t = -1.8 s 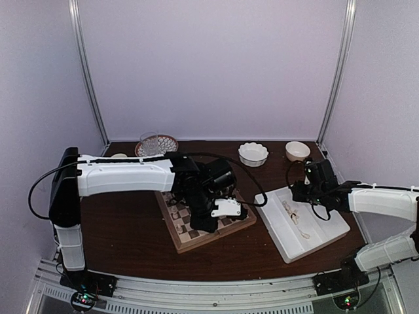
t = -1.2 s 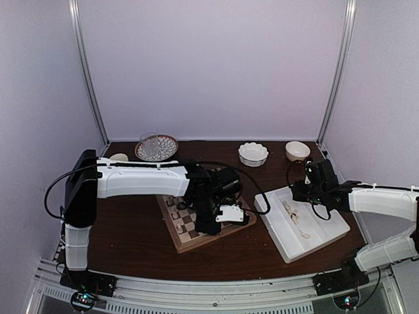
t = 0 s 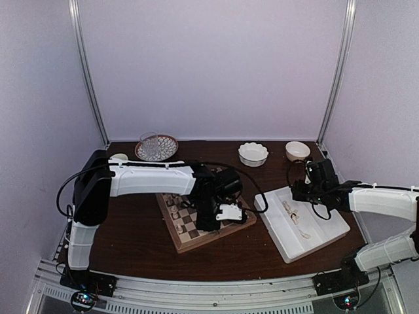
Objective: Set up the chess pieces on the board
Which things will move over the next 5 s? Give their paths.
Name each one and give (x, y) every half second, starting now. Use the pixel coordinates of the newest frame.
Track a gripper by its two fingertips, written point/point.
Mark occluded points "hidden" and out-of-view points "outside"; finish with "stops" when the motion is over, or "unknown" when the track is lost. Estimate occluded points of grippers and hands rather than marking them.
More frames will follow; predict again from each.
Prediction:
robot's left gripper: (212, 227)/(212, 230) (213, 221)/(213, 224) (208, 212)/(209, 214) (212, 216)/(214, 218) (207, 216)/(210, 218) (206, 221)/(208, 223) (203, 221)/(210, 226) (195, 203)/(216, 218) (183, 197)/(202, 212) (194, 207)/(206, 216) (201, 212)/(210, 220)
robot's right gripper: (292, 188)/(302, 189) (292, 189)/(301, 190) (284, 181)/(293, 182) stops

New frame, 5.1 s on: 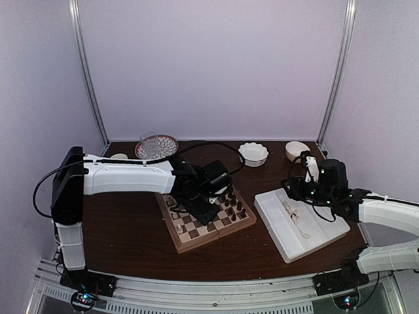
robot's left gripper: (202, 213)/(211, 220) (203, 220)/(208, 225) (200, 222)/(205, 227) (201, 223)/(203, 224) (189, 209)/(191, 210) (184, 201)/(186, 203) (182, 199)/(184, 200) (181, 200)/(183, 201) (181, 202)/(182, 203) stops

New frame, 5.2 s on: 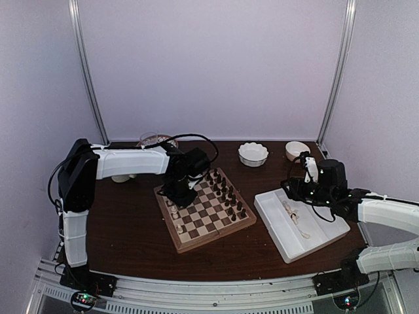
robot's left gripper: (179, 203)/(182, 205) (179, 203)/(182, 206) (178, 204)/(181, 206) (177, 202)/(182, 206) (179, 190)/(184, 194) (157, 173)/(169, 179) (139, 184)/(163, 190) (145, 180)/(167, 186) (153, 183)/(173, 192) (153, 183)/(173, 191) (152, 180)/(172, 189)
robot's right gripper: (281, 183)/(290, 184) (281, 183)/(290, 184) (281, 183)/(290, 184) (281, 183)/(290, 184) (281, 183)/(291, 183) (282, 186)/(292, 186) (285, 197)/(295, 198) (291, 198)/(298, 198) (295, 206)/(300, 207) (291, 210)/(295, 210) (296, 205)/(301, 206)

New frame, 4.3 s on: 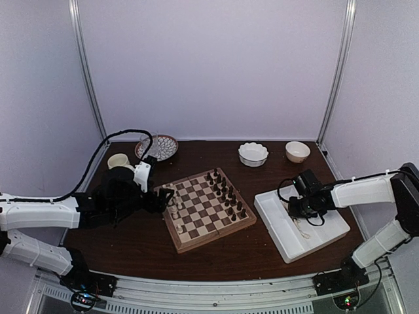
robot's left gripper: (153, 183)/(173, 191) (152, 181)/(172, 189) (152, 180)/(172, 189) (152, 181)/(172, 189) (152, 180)/(172, 188) (165, 185)/(182, 196) (175, 188)/(190, 200) stops
robot's right gripper: (291, 210)/(297, 211) (292, 205)/(298, 206) (297, 213)/(303, 215) (292, 213)/(295, 215) (296, 200)/(298, 201) (282, 192)/(283, 192) (277, 186)/(279, 186) (295, 207)/(304, 207) (297, 214)/(304, 214) (298, 214)/(304, 215) (295, 213)/(298, 213)

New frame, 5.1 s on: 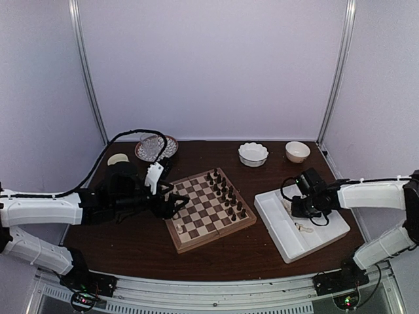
white pawn: hidden hidden (230, 195) (217, 210) (215, 211) (217, 210) (218, 210) (216, 202) (212, 194) (207, 193) (204, 192)
robot's left gripper: (174, 188)/(189, 200) (180, 191)/(193, 202) (194, 197)/(204, 204) (209, 208)/(214, 206) (214, 205)/(217, 203) (217, 209)/(220, 207) (219, 210)/(220, 209) (212, 203)/(212, 203) (205, 193)/(205, 194) (202, 189)/(201, 190) (201, 189)/(201, 189)
robot's right gripper: (296, 210)/(299, 210) (273, 196)/(275, 196) (228, 201)/(230, 199) (217, 215)/(218, 213) (217, 216)/(218, 213) (218, 214)/(219, 211) (218, 214)/(220, 210) (221, 203)/(229, 194) (215, 194)/(219, 189) (204, 199)/(207, 196) (204, 196)/(205, 195)

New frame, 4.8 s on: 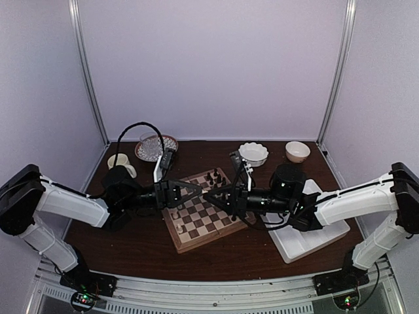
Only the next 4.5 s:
white pawn: (204, 192) (203, 192) (201, 190) (205, 176) hidden hidden hidden hidden (199, 216) hidden
robot's left gripper: (202, 189)/(201, 189) (202, 189)/(201, 190) (201, 189)/(200, 191) (157, 166)/(169, 174) (147, 177)/(165, 186) (132, 172)/(152, 179) (132, 173)/(153, 181) (132, 174)/(153, 181) (148, 178)/(165, 186) (186, 196)/(197, 208)
robot's right gripper: (204, 197)/(205, 196) (204, 196)/(205, 194) (204, 196)/(205, 195) (208, 180)/(210, 179) (210, 204)/(212, 203) (204, 212)/(206, 211) (203, 216)/(205, 214) (200, 220)/(207, 213) (217, 195)/(226, 186) (268, 192)/(280, 186)

